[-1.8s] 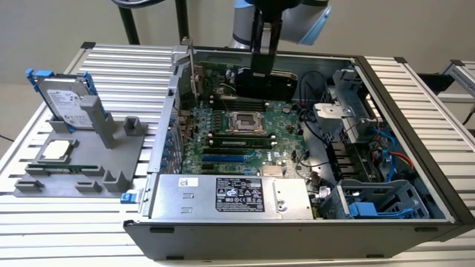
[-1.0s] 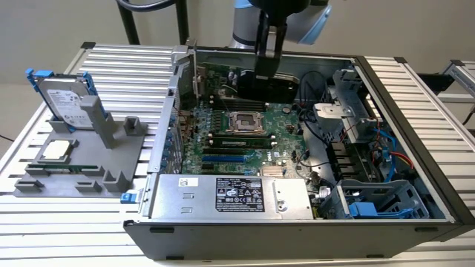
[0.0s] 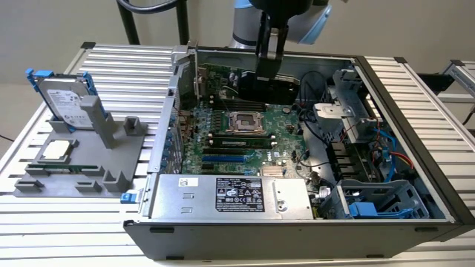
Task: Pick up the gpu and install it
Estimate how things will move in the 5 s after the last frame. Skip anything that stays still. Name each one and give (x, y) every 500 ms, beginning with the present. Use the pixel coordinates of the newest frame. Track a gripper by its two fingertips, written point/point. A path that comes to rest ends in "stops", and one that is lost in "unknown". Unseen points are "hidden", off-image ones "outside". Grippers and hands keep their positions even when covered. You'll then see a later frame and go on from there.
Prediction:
graphics card with black cooler: (249, 84) (248, 85) (248, 87) (248, 88) (247, 90) (247, 91) (246, 92) (246, 93) stops
gripper: (261, 84)/(261, 84) (261, 86)/(261, 86) (261, 87)/(261, 87) (261, 89)/(261, 89) (260, 90)/(260, 90) (260, 91)/(260, 91) (260, 93)/(260, 93) (259, 94)/(259, 94) stops

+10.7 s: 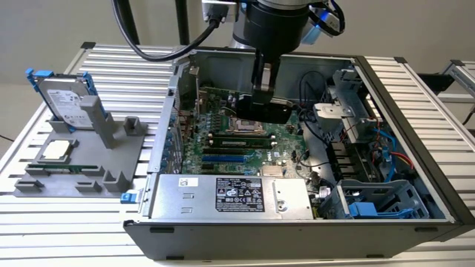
graphics card with black cooler: (244, 106) (244, 106) (244, 107) (244, 108) (243, 108) (243, 109) (243, 109) (243, 109) (243, 111) (242, 113) (242, 116)
gripper: (257, 106)/(257, 106) (257, 107)/(257, 107) (257, 107)/(257, 107) (257, 108)/(257, 108) (257, 109)/(257, 109) (256, 109)/(256, 109) (256, 109)/(256, 109) (256, 109)/(256, 109) (256, 110)/(256, 110) (255, 114)/(255, 114) (254, 117)/(254, 117)

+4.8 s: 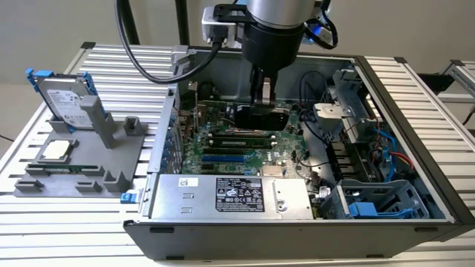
graphics card with black cooler: (242, 115) (241, 117) (241, 118) (241, 118) (241, 119) (241, 120) (241, 122) (240, 124) (240, 126) (238, 128) (236, 130)
gripper: (255, 116)/(255, 116) (254, 119)/(254, 119) (254, 119)/(254, 119) (254, 119)/(254, 119) (254, 120)/(254, 120) (254, 122)/(254, 122) (253, 125)/(253, 125) (253, 125)/(253, 125) (253, 126)/(253, 126) (251, 129)/(251, 129) (250, 131)/(250, 131)

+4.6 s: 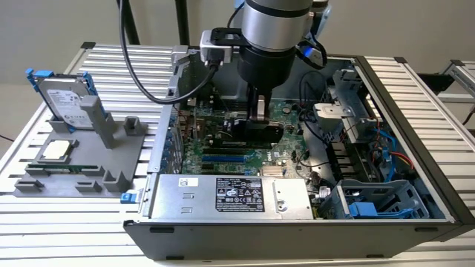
graphics card with black cooler: (238, 128) (236, 131) (235, 133) (235, 133) (234, 134) (233, 134) (232, 135) (230, 136) (228, 137) stops
gripper: (251, 129)/(251, 129) (249, 132)/(249, 132) (248, 134)/(248, 134) (248, 134)/(248, 134) (247, 134)/(247, 134) (246, 135)/(246, 135) (245, 136)/(245, 136) (244, 137)/(244, 137) (242, 138)/(242, 138) (240, 139)/(240, 139) (239, 141)/(239, 141)

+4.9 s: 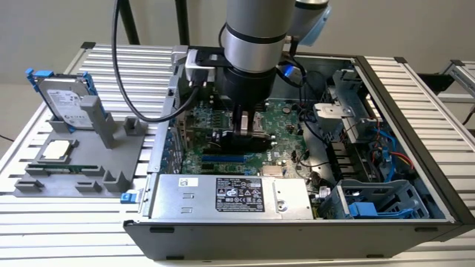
graphics card with black cooler: (226, 139) (225, 140) (225, 141) (224, 142) (222, 143) (221, 143) (219, 144) (219, 145) stops
gripper: (239, 140)/(239, 140) (239, 142)/(239, 142) (238, 142)/(238, 142) (238, 142)/(238, 142) (236, 143)/(236, 143) (234, 144)/(234, 144) (233, 145)/(233, 145) (232, 146)/(232, 146) stops

